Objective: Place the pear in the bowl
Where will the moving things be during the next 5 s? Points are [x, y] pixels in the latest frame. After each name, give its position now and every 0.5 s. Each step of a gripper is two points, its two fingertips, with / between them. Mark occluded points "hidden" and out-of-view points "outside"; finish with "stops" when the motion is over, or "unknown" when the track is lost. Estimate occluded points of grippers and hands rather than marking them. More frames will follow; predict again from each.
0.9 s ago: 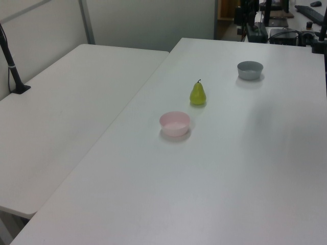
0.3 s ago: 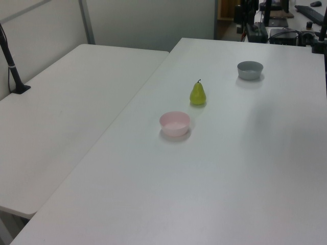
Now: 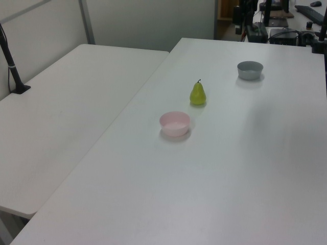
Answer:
green pear: [198, 95] [198, 95] [198, 95] [198, 95] [198, 95] [198, 95] [198, 95] [192, 82] [190, 71] [177, 91] [172, 113]
gripper: [249, 25]/[239, 34] [242, 31]/[232, 41] [226, 38]/[218, 48] [210, 62]/[203, 74] [212, 64]/[206, 76] [204, 84]/[198, 97] [202, 89]/[197, 100] [198, 81]/[192, 90] [196, 63]/[190, 71] [182, 88]/[175, 98] [177, 109]/[171, 120]

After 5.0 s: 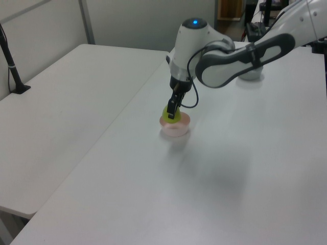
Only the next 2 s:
green pear: [172, 113] [173, 120] stops
gripper: [177, 108]/[171, 119] [179, 111]/[171, 126] [191, 69]/[181, 80] [236, 30]/[227, 37] [248, 24]/[239, 32]

